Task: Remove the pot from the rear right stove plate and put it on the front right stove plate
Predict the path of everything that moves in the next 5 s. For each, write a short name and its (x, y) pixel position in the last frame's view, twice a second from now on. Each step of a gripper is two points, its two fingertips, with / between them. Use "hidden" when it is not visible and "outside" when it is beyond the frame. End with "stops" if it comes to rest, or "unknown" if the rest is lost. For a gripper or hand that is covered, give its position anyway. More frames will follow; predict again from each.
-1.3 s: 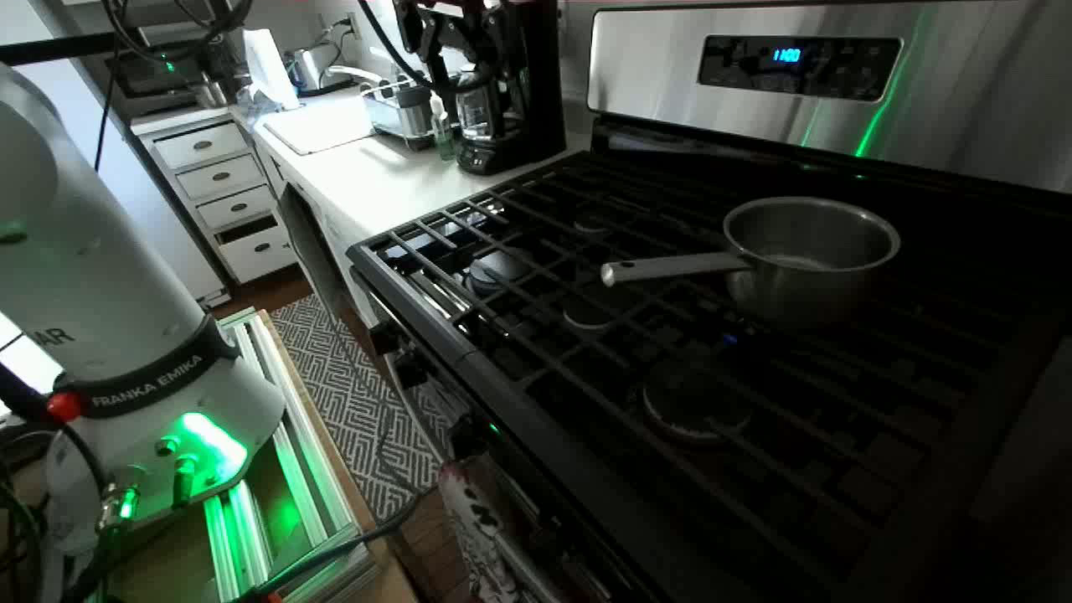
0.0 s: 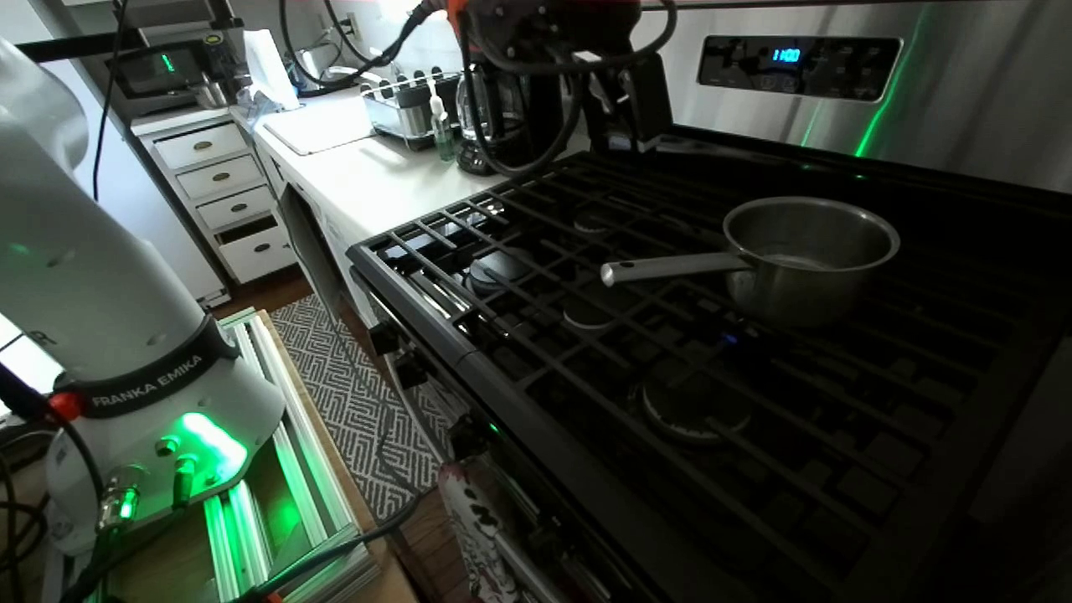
steel saucepan: (797, 261) (797, 261) (798, 261) (805, 263) (812, 268) (818, 275) (822, 282) (790, 289) (751, 313) (721, 325) (693, 335)
gripper: (645, 168)/(600, 138) (697, 252)/(673, 206) (703, 282)/(688, 234) (704, 281)/(694, 255) (703, 274)/(696, 261) (702, 274)/(695, 261) (694, 271)/(691, 258) (661, 269)/(661, 256) (617, 285)/(622, 272) (580, 290)/(589, 276) (562, 290)/(572, 277)

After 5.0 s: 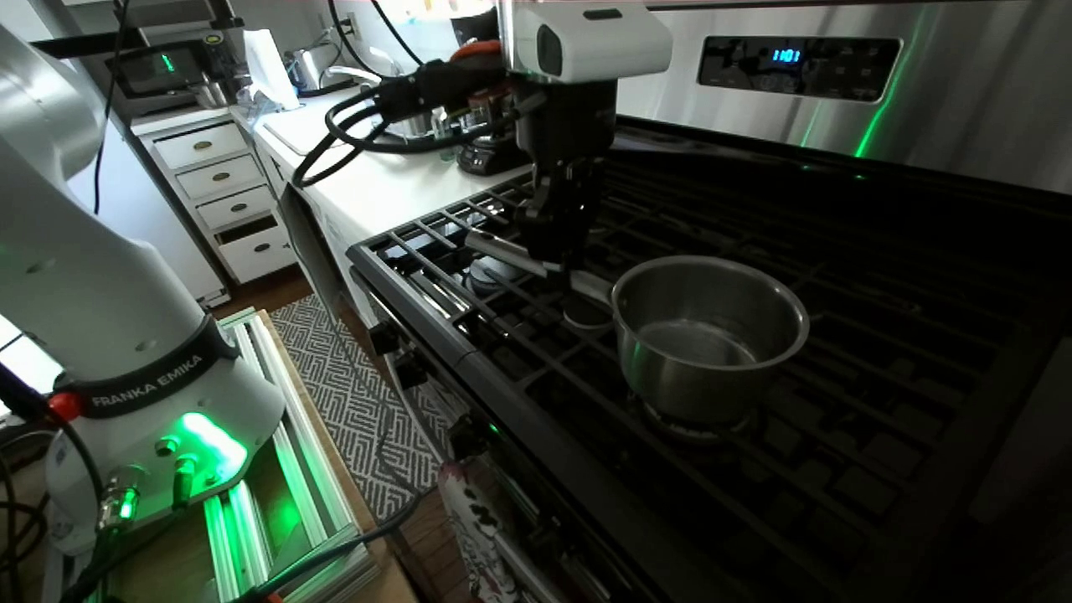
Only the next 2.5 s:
gripper: (562, 290)/(572, 277) (560, 288)/(571, 275) (566, 289)/(595, 254) (601, 252)/(625, 207) (646, 142)/(629, 119) (659, 106)/(629, 95)

